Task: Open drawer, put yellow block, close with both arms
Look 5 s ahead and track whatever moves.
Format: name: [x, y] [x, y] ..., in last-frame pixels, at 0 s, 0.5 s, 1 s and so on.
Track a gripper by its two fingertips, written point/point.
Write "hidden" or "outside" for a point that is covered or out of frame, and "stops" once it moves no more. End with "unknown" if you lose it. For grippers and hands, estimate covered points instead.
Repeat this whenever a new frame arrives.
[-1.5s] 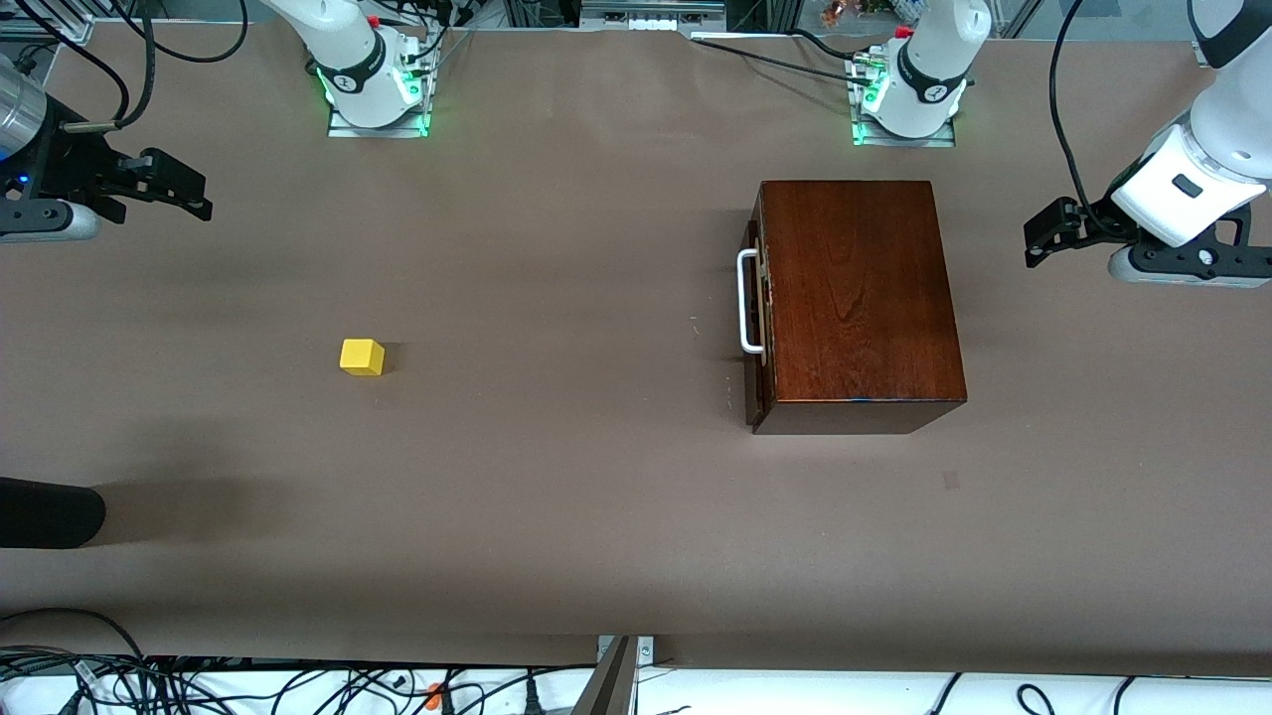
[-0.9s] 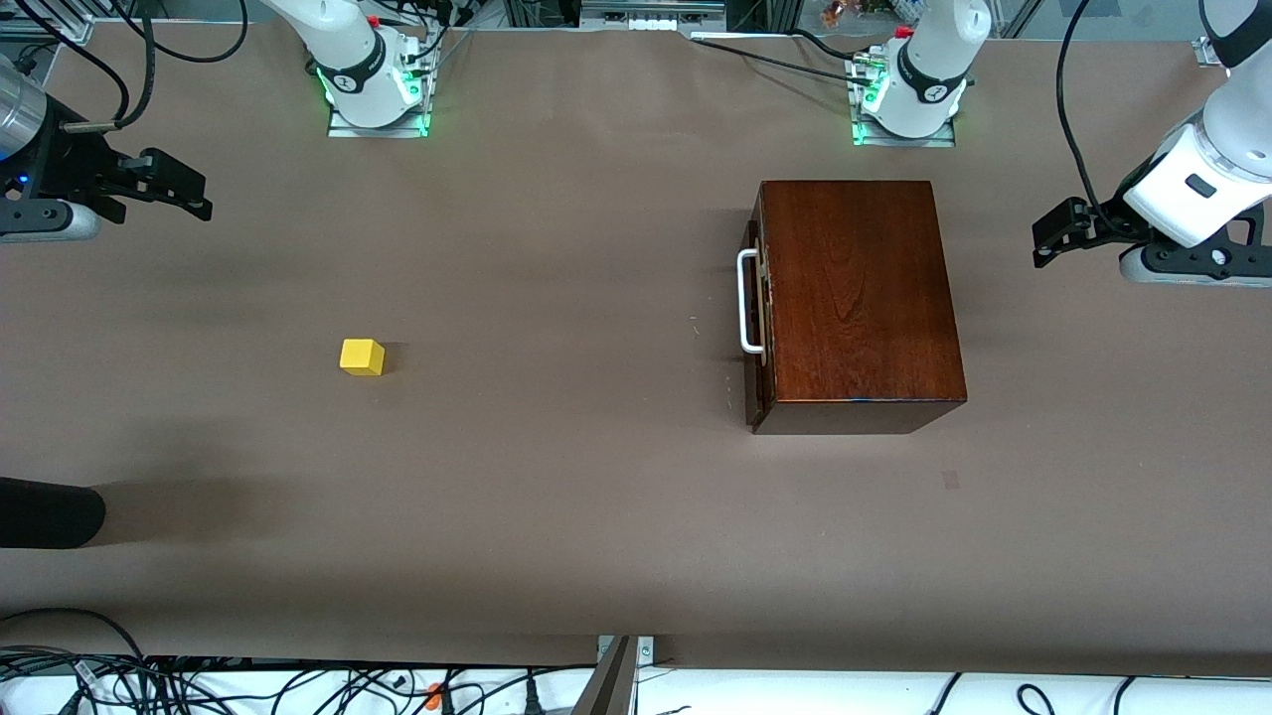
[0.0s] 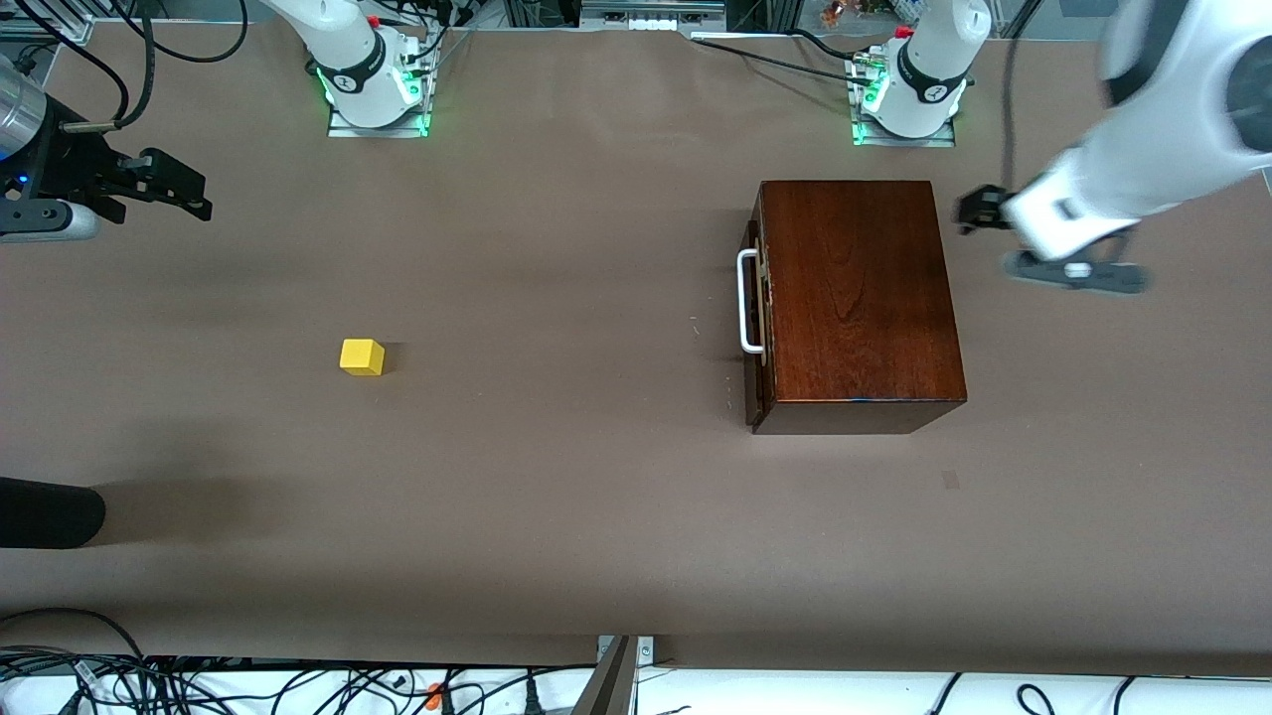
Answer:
wooden drawer with white handle: [837, 302] [837, 302] [837, 302] [837, 302] [837, 302] [824, 302] [817, 302] [804, 302] [790, 302] stops
robot's left gripper: [966, 227]/[1040, 239] [821, 250]/[888, 266] [717, 283]/[778, 288] [694, 285]/[752, 284] [689, 297]/[743, 293] [680, 303]/[732, 296] [673, 307]/[725, 300] [653, 304]/[707, 298] [642, 303]/[695, 297] stops
robot's right gripper: [126, 216]/[206, 213] [126, 216]/[205, 213] [126, 216]/[205, 213] [126, 216]/[205, 213] [126, 216]/[205, 213] [126, 216]/[205, 213] [123, 218]/[203, 216] [131, 231]/[210, 230] [163, 262]/[237, 262] [204, 299]/[273, 296] [250, 322]/[312, 320]

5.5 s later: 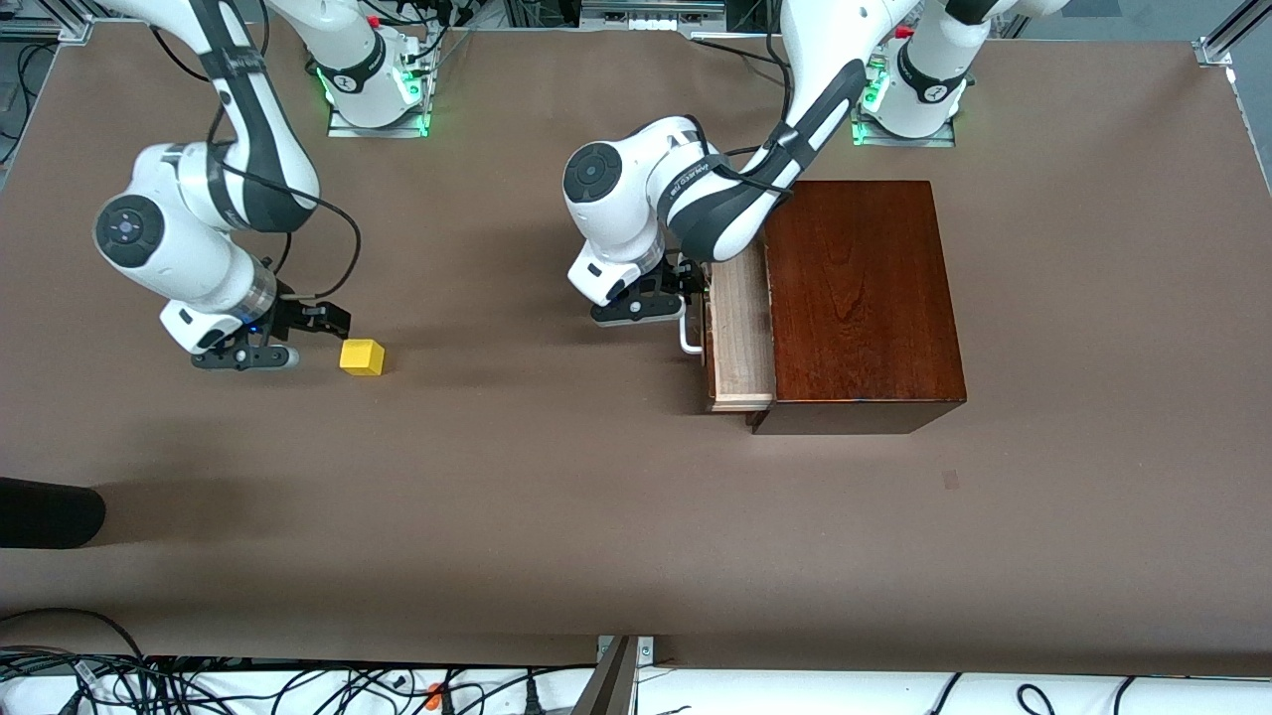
yellow block: [362, 357] [362, 357] [362, 357] [362, 357] [362, 357] [418, 343] [509, 295] [635, 240] [704, 227] [722, 245] [725, 263]
robot's left gripper: [632, 304]/[685, 298] [631, 302]/[684, 296] [626, 291]/[680, 289] [635, 295]/[697, 289] [754, 278]/[829, 274] [913, 279]/[993, 271] [1016, 278]/[1092, 276] [1018, 272]/[1095, 274] [1007, 265]/[1086, 269] stops
robot's right gripper: [286, 335]/[341, 334] [311, 359]/[364, 357] [323, 366]/[371, 364] [333, 361]/[376, 359] [343, 361]/[373, 360] [400, 346]/[431, 338] [488, 300]/[519, 279] [630, 234]/[647, 207] [705, 243]/[714, 214] [725, 259]/[726, 230] [725, 276]/[724, 247]

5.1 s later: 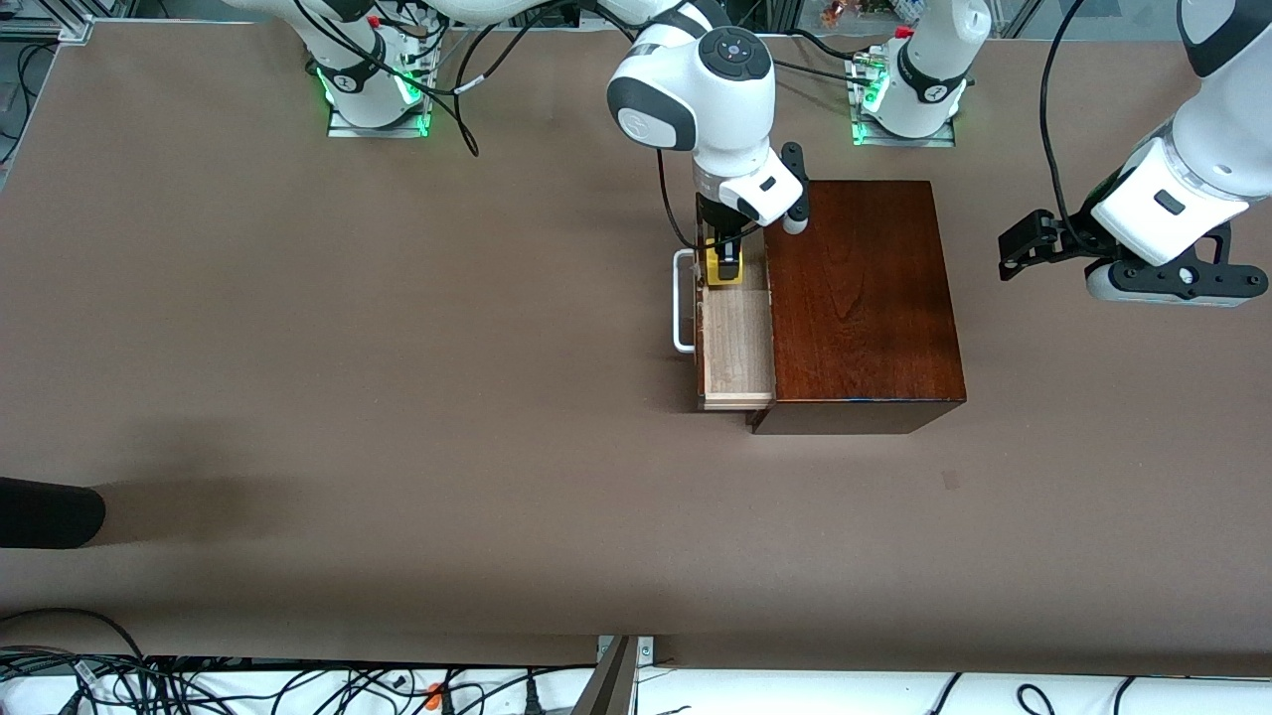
robot's left gripper: [1005, 272]/[1085, 277] [1009, 272]/[1089, 277] [1007, 272]/[1088, 277] [1003, 272]/[1084, 277] [992, 269]/[1072, 275] [992, 268]/[1072, 275] [982, 265]/[1062, 273] [982, 257]/[1062, 265] [971, 245]/[1052, 258] [952, 233]/[1032, 252] [875, 238]/[946, 264]
robot's right gripper: [727, 278]/[726, 249] [731, 279]/[729, 251] [728, 284]/[726, 256] [728, 289]/[726, 261] [728, 300]/[726, 252] [712, 266]/[716, 214] [560, 327]/[592, 267] [387, 312]/[449, 256] [283, 236]/[361, 198] [233, 229]/[315, 211] [151, 246]/[231, 238]

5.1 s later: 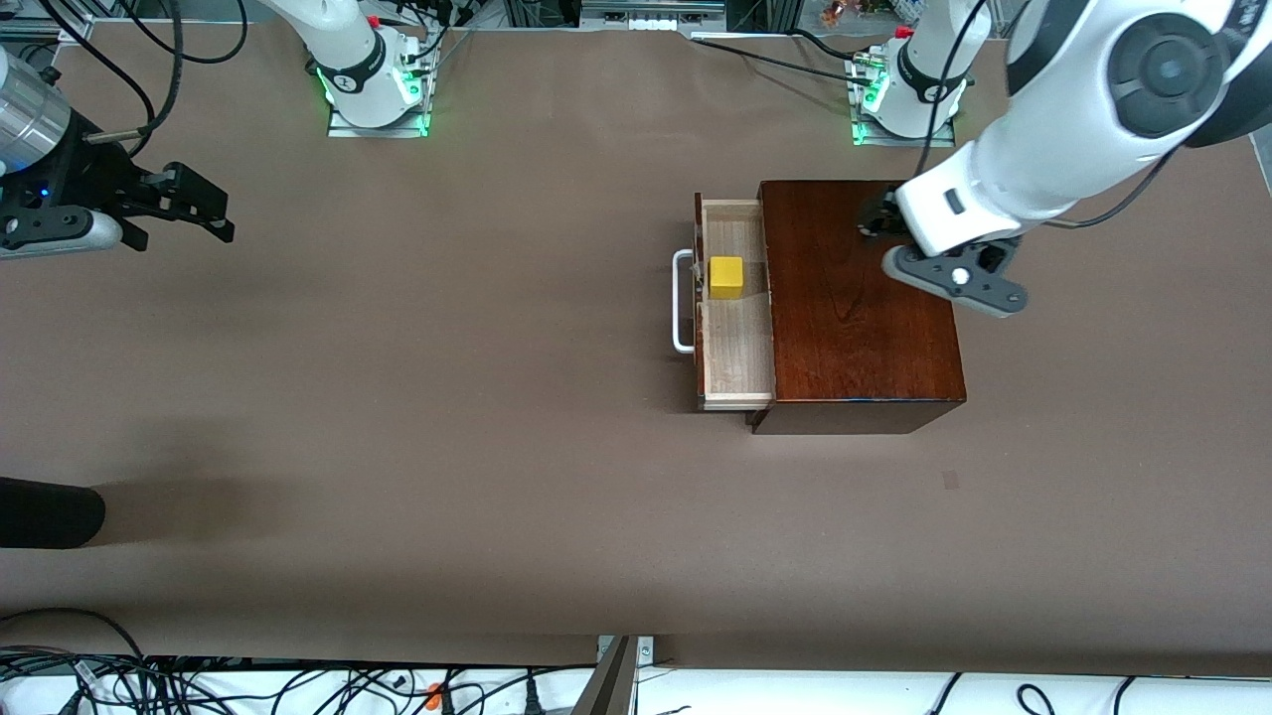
wooden drawer with white handle: [771, 302] [771, 302] [771, 302] [771, 302] [771, 302] [771, 302] [771, 302] [792, 302] [816, 302] [831, 302] [837, 302]
robot's left gripper: [866, 239]/[936, 266] [784, 227]/[841, 276] [757, 243]/[793, 306] [708, 238]/[728, 304] [668, 255]/[677, 316] [650, 282]/[651, 337] [666, 282]/[666, 335] [689, 282]/[689, 336] [711, 284]/[712, 339] [728, 293]/[731, 348] [733, 294]/[736, 349]

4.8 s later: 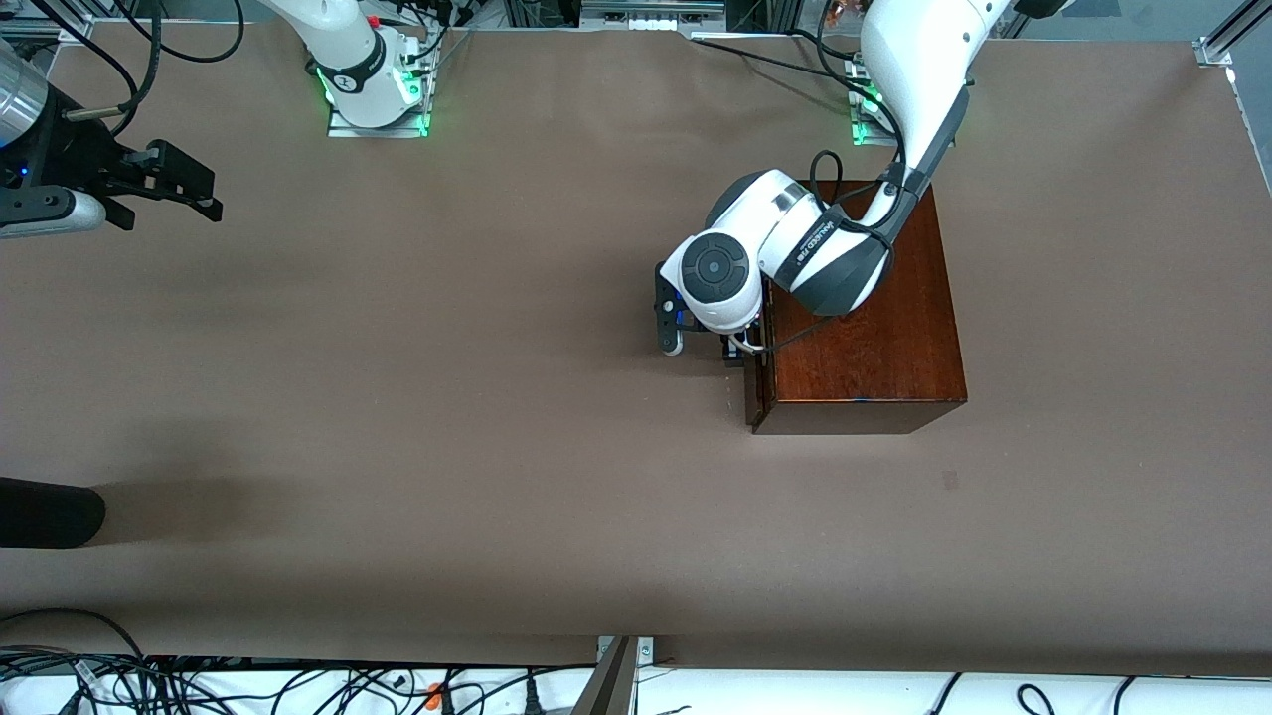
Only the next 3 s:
robot's left gripper: [733, 294]/[736, 349] [720, 272]/[737, 329] [763, 237]/[809, 290] [899, 266]/[970, 309] [999, 298]/[1083, 307] [1023, 285]/[1104, 288] [1023, 276]/[1103, 279]

